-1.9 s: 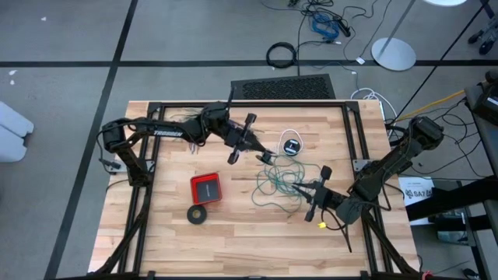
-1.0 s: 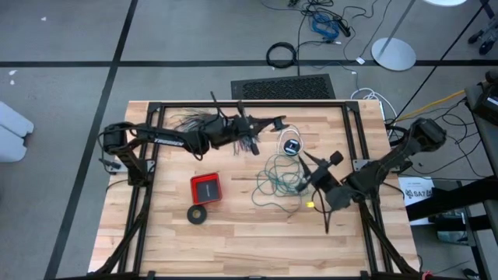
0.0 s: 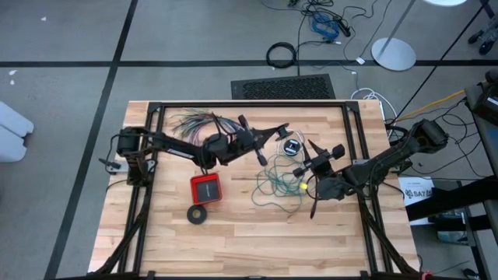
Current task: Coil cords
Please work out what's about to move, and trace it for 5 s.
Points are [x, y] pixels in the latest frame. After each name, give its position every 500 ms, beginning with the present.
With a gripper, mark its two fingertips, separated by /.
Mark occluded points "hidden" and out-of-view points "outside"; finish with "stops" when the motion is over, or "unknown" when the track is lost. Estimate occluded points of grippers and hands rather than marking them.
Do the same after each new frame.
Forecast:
black wire spool: [283, 132] [284, 134] [284, 137] [285, 139] [286, 141] stops
robot's left gripper: [277, 130]/[277, 130] [278, 134]/[278, 134] [277, 134]/[277, 134] [277, 135]/[277, 135] [278, 135]/[278, 135] [280, 140]/[280, 140] stops
robot's right gripper: [303, 143]/[308, 140] [302, 145]/[302, 145] [296, 150]/[298, 148] [298, 148]/[298, 148] [294, 148]/[294, 148] [284, 146]/[284, 146] [292, 161]/[296, 157] [300, 171]/[303, 166] [301, 174]/[304, 169] [300, 167]/[302, 163] [301, 159]/[301, 159]

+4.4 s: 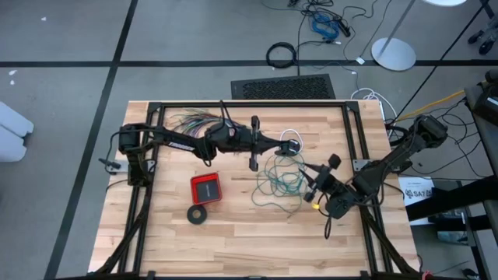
black wire spool: [286, 148] [286, 144] [286, 142] [287, 143] [288, 146] [289, 149] [288, 145] [286, 143] [282, 144] [275, 161] [271, 168]
robot's left gripper: [281, 144]/[281, 144] [280, 143]/[280, 143] [280, 134]/[280, 134] [283, 139]/[283, 139] [284, 143]/[284, 143] [283, 148]/[283, 148] [282, 142]/[282, 142] [280, 139]/[280, 139] [278, 138]/[278, 138] [273, 155]/[273, 155] [266, 165]/[266, 165]
robot's right gripper: [300, 168]/[303, 164] [301, 162]/[301, 162] [292, 156]/[292, 156] [279, 152]/[279, 152] [281, 155]/[281, 155] [292, 153]/[292, 153] [293, 153]/[293, 153] [289, 151]/[289, 151] [278, 155]/[278, 155] [270, 165]/[270, 165] [264, 174]/[264, 174]

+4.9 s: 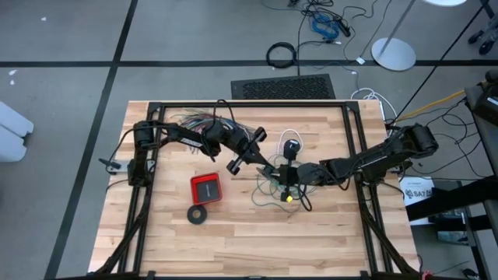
black wire spool: [269, 172] [279, 155] [286, 144] [285, 140] [282, 136] [281, 134] [281, 135] [281, 137] stops
robot's left gripper: [267, 164]/[267, 164] [274, 150]/[274, 150] [281, 139]/[281, 139] [278, 136]/[278, 136] [277, 134]/[277, 134] [276, 133]/[276, 133] [277, 136]/[277, 136] [278, 138]/[278, 138] stops
robot's right gripper: [266, 173]/[266, 173] [263, 165]/[263, 165] [268, 156]/[268, 156] [270, 154]/[270, 154] [270, 159]/[270, 159] [268, 163]/[268, 163] [271, 164]/[271, 164] [272, 170]/[272, 170] [274, 165]/[274, 165] [276, 157]/[276, 157] [278, 158]/[278, 158]

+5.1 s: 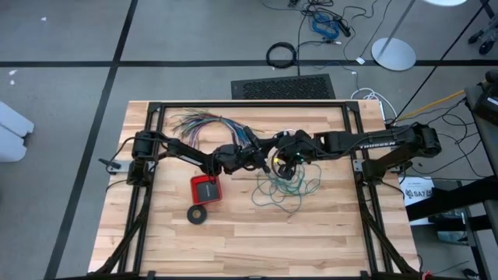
black wire spool: [282, 140] [282, 142] [284, 147] [286, 153] [288, 154] [287, 147] stops
robot's left gripper: [279, 141]/[279, 141] [280, 143]/[280, 143] [281, 147]/[281, 147] [282, 152]/[282, 152] [283, 155]/[283, 155] [281, 141]/[281, 141] stops
robot's right gripper: [279, 157]/[279, 157] [281, 154]/[281, 154] [293, 151]/[293, 151] [298, 152]/[298, 152] [295, 150]/[295, 150] [287, 149]/[288, 149] [289, 151]/[290, 149] [301, 150]/[303, 148] [303, 151]/[305, 148] [308, 151]/[309, 148] [310, 151]/[310, 150]

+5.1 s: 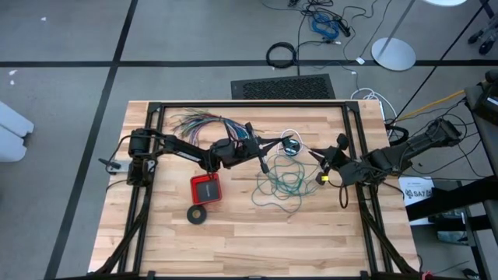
black wire spool: [286, 143] [286, 143] [287, 144] [288, 144] [286, 142] [285, 137] [283, 134] [281, 133] [280, 135] [281, 138] [281, 141]
robot's right gripper: [310, 151]/[311, 150] [311, 152]/[312, 151] [314, 148]/[314, 148] [304, 142]/[304, 142] [280, 144]/[280, 144] [278, 145]/[278, 145] [278, 144]/[278, 144] [273, 146]/[273, 146] [278, 146]/[278, 146] [291, 143]/[291, 143] [296, 141]/[296, 141]

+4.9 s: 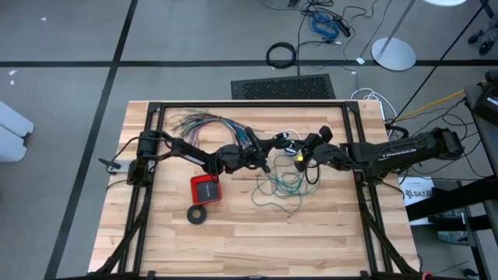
black wire spool: [281, 141] [282, 140] [283, 139] [284, 138] [285, 136] [283, 132] [282, 130] [281, 127] [280, 130] [280, 137] [281, 141]
robot's left gripper: [279, 141]/[279, 141] [280, 142]/[280, 142] [280, 139]/[280, 139] [279, 137]/[279, 137] [280, 135]/[280, 135] [278, 131]/[278, 131] [277, 128]/[277, 128] [275, 124]/[275, 124] [277, 131]/[277, 131] [278, 136]/[278, 136] [280, 144]/[280, 144]
robot's right gripper: [296, 141]/[296, 141] [297, 142]/[297, 141] [297, 143]/[298, 142] [298, 140]/[298, 140] [284, 138]/[284, 138] [277, 137]/[277, 137] [274, 138]/[274, 138] [274, 134]/[274, 134] [273, 136]/[273, 136] [280, 140]/[280, 140] [290, 144]/[290, 144]

